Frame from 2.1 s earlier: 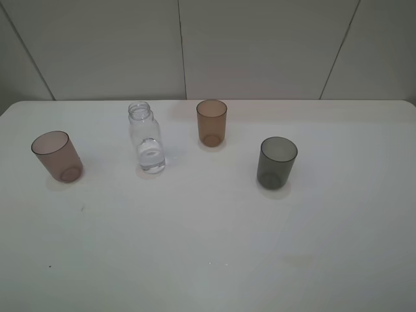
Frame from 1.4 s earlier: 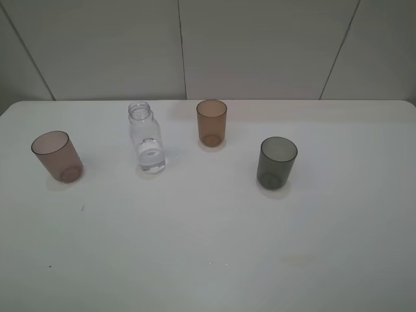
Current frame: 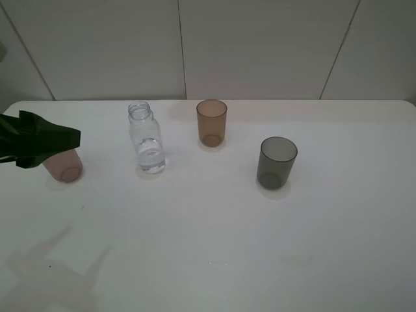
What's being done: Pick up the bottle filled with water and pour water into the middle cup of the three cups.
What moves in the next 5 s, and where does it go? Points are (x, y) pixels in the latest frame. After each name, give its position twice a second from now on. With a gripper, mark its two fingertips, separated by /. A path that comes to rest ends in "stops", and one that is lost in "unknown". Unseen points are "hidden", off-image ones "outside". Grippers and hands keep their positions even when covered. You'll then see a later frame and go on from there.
black robot gripper: (80, 137)/(5, 133) (105, 147)/(38, 142) (130, 158)/(70, 151) (142, 156)/(90, 149) (151, 147)/(102, 141) (161, 140)/(114, 135) (169, 138)/(124, 134) (173, 139)/(128, 136) (174, 142)/(129, 139) (170, 143)/(132, 140) (169, 136)/(135, 131)

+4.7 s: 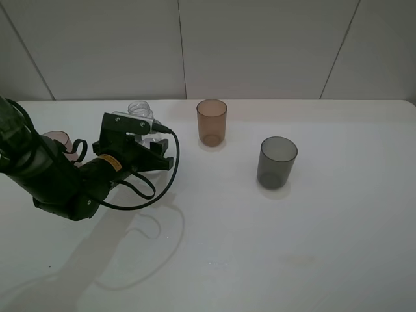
clear plastic bottle: (146, 138) (149, 124) (151, 109) (174, 95) (161, 92) (156, 89) (161, 97) (164, 96) (168, 93) (171, 91) (170, 88)
black robot gripper: (168, 142)/(133, 140) (169, 131)/(136, 124) (171, 119)/(138, 108) (188, 113)/(163, 88) (172, 106)/(151, 81) (164, 97)/(149, 72) (169, 108)/(162, 79) (171, 109)/(168, 78) (173, 108)/(173, 77) (174, 105)/(177, 74) (170, 102)/(176, 72)

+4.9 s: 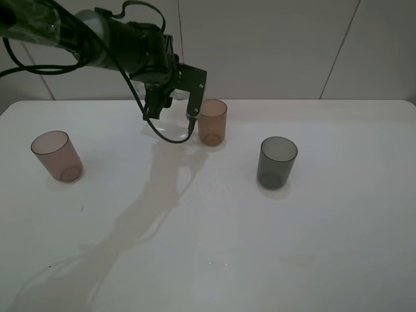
clear plastic bottle: (170, 88) (169, 86) (168, 85) (169, 83) (169, 79) (170, 77) (170, 75) (172, 71) (175, 70) stops
black robot gripper: (170, 103)/(176, 72) (170, 101)/(176, 71) (169, 100)/(176, 70) (169, 98)/(176, 68) (168, 96)/(178, 65) (169, 93)/(180, 63) (170, 92)/(181, 62) (170, 89)/(184, 60) (172, 87)/(188, 58) (170, 85)/(189, 57) (170, 84)/(191, 57)

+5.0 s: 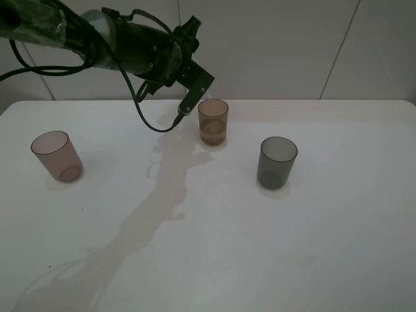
clear plastic bottle: (177, 68) (182, 68) (182, 70) (181, 72) (185, 68) (188, 70) (175, 93) (166, 111) (158, 126) (152, 128) (151, 128)
black robot gripper: (170, 84)/(191, 57) (174, 83)/(197, 58) (173, 85)/(197, 61) (172, 87)/(198, 64) (179, 82)/(195, 57) (193, 85)/(184, 55) (185, 108)/(164, 86) (182, 123)/(153, 109) (178, 134)/(144, 128) (173, 136)/(138, 131) (172, 135)/(137, 130)

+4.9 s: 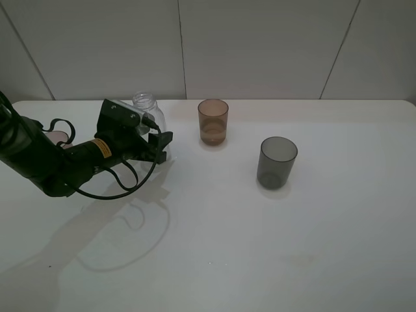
black robot gripper: (172, 135)/(138, 130) (174, 131)/(134, 126) (176, 127)/(130, 120) (146, 95)/(92, 87) (106, 54)/(43, 45) outside outside outside outside outside outside

